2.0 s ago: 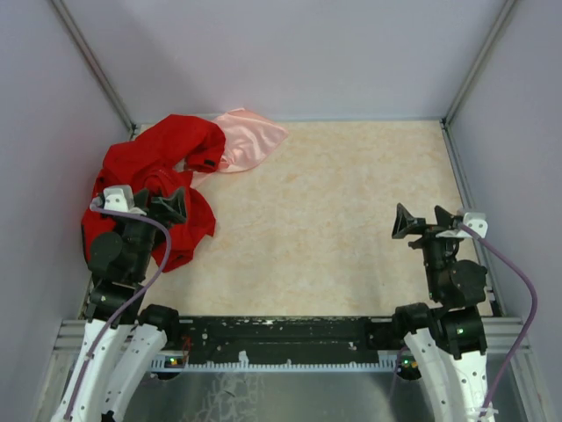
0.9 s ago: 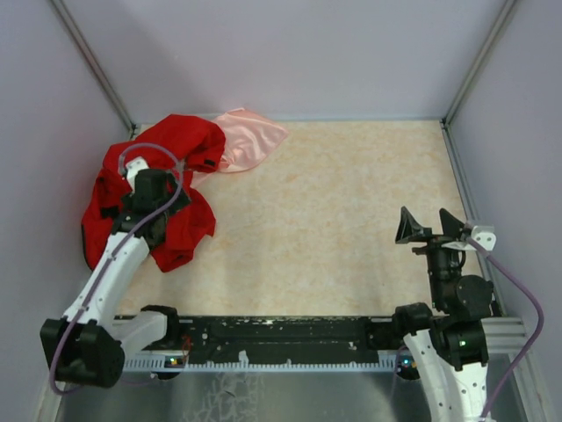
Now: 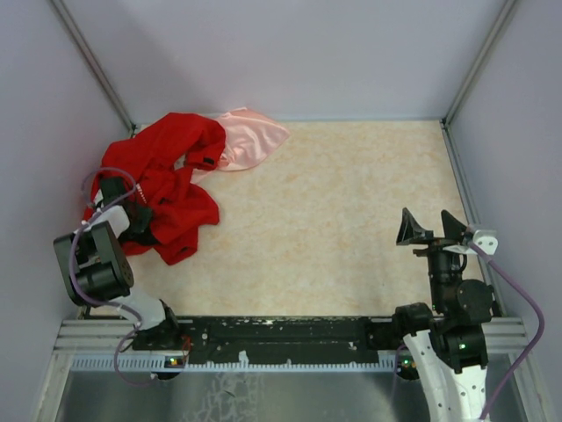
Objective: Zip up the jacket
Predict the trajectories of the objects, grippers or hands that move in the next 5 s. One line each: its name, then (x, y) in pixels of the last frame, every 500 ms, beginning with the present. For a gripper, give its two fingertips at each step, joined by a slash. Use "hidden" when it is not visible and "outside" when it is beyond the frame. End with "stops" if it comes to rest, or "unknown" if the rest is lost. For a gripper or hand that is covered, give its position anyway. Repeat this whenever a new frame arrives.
red jacket: (158, 184) (158, 181) (193, 172) (241, 160) (310, 175) (326, 191) (327, 193) (327, 193) (327, 193) (326, 192) (313, 190)
pink satin cloth: (228, 146) (228, 146) (223, 148) (217, 152) stops
robot's left gripper: (150, 222)/(151, 221) (136, 187)/(136, 187) (168, 121)/(168, 121) (246, 97)/(246, 97) (319, 122)/(319, 122) (306, 146)/(319, 152) (257, 168)/(278, 173) (251, 180)/(265, 175) (264, 168)/(276, 166) (274, 170)/(274, 170) (246, 149)/(246, 149)
robot's right gripper: (407, 206)/(443, 208) (406, 206)/(443, 208) (406, 206)/(443, 208) (406, 206)/(442, 208) (406, 206)/(443, 208) (396, 205)/(432, 205) (365, 203)/(393, 201) (312, 212)/(337, 207) (293, 200)/(316, 202) (327, 195)/(328, 195) (362, 197)/(363, 198)

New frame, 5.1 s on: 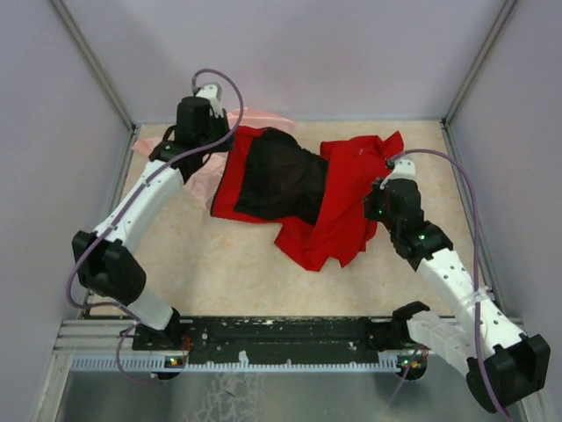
red jacket: (310, 189) (306, 190) (322, 197) (324, 201) (324, 201) (324, 202) (323, 201) (321, 193) stops
robot's left gripper: (229, 135)/(229, 135) (230, 135)/(230, 135) (303, 182)/(303, 182) (279, 206)/(292, 211) (245, 226)/(267, 230) (246, 221)/(268, 222) (255, 232)/(273, 233) (257, 243)/(276, 245) (263, 244)/(283, 247) (265, 245)/(284, 249) (269, 249)/(288, 253)
robot's right gripper: (365, 198)/(365, 198) (367, 195)/(368, 195) (354, 204)/(356, 204) (344, 218)/(355, 216) (334, 238)/(351, 235) (329, 244)/(347, 242) (336, 233)/(353, 233) (336, 214)/(357, 214) (323, 243)/(345, 238) (327, 260)/(341, 255) (327, 257)/(339, 254)

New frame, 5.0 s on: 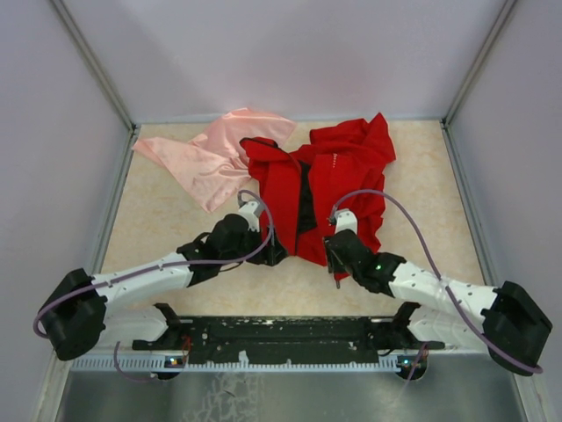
robot's left gripper: (269, 249)/(288, 253) (271, 250)/(289, 254) (272, 250)/(290, 255) (273, 250)/(291, 254) (273, 249)/(291, 254) (273, 250)/(291, 254) (279, 252)/(294, 257) (292, 259)/(303, 264) (301, 267)/(308, 271) (306, 268)/(306, 268) (305, 268)/(305, 268)
robot's right gripper: (327, 257)/(339, 254) (326, 262)/(340, 258) (325, 269)/(340, 264) (325, 263)/(332, 261) (328, 265)/(339, 262) (333, 267)/(336, 266) (320, 266)/(321, 266) (309, 255)/(309, 255) (302, 254)/(303, 254) (301, 252)/(302, 252) (303, 256)/(307, 255)

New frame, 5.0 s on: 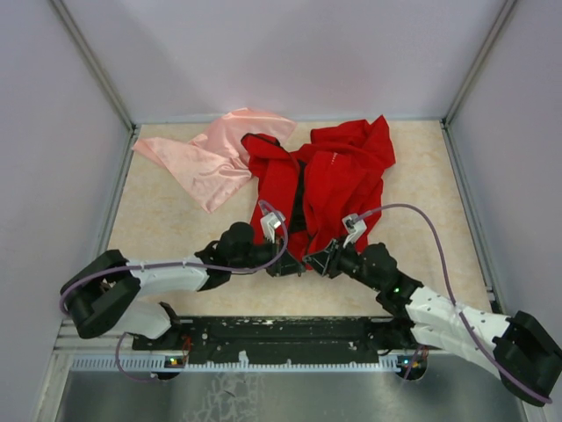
robot's left gripper: (305, 268)/(305, 268) (302, 268)/(305, 270) (299, 272)/(303, 274) (303, 275)/(303, 275) (300, 277)/(300, 277) (297, 270)/(297, 270) (295, 281)/(296, 281) (278, 269)/(289, 274) (266, 248)/(286, 252) (264, 240)/(283, 244) (271, 241)/(284, 244)
robot's right gripper: (303, 257)/(307, 255) (303, 258)/(303, 258) (302, 255)/(303, 255) (303, 255)/(304, 254) (302, 254)/(303, 254) (305, 251)/(305, 251) (307, 246)/(307, 246) (311, 243)/(312, 243) (314, 242)/(315, 242) stops

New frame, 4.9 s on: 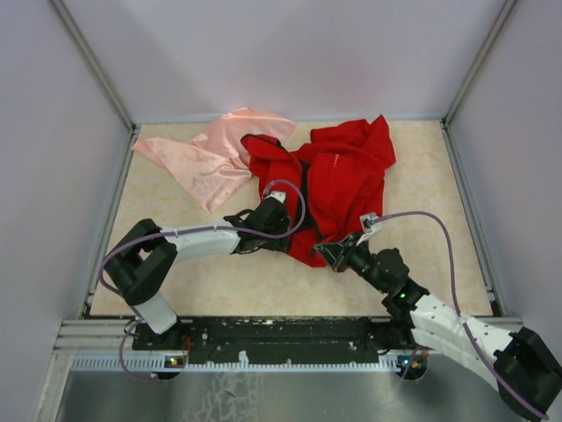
robot's left gripper: (269, 240)/(286, 244) (273, 240)/(273, 240) (272, 246)/(272, 246) (279, 250)/(279, 250) (279, 242)/(279, 242) (284, 238)/(284, 238) (285, 238)/(285, 238) (286, 240)/(286, 240) stops
robot's right gripper: (316, 244)/(316, 244) (316, 245)/(316, 245) (315, 246)/(315, 246) (311, 247)/(311, 247) (306, 245)/(307, 245) (300, 249)/(300, 249) (296, 247)/(296, 247) stops

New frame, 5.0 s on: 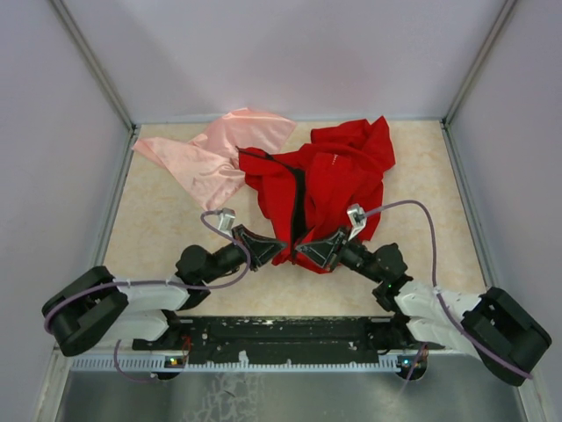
robot's left gripper: (287, 243)/(287, 243) (290, 243)/(290, 243) (293, 243)/(293, 243) (298, 241)/(298, 241) (299, 245)/(299, 245) (297, 249)/(298, 250) (289, 249)/(297, 252) (281, 242)/(289, 244) (287, 245)/(291, 247) (290, 248)/(292, 248) (293, 250)/(293, 250)
robot's right gripper: (296, 244)/(297, 244) (297, 242)/(297, 242) (301, 239)/(302, 239) (303, 236)/(303, 236) (306, 237)/(306, 237) (303, 237)/(304, 237) (301, 236)/(301, 236) (298, 241)/(298, 240) stops

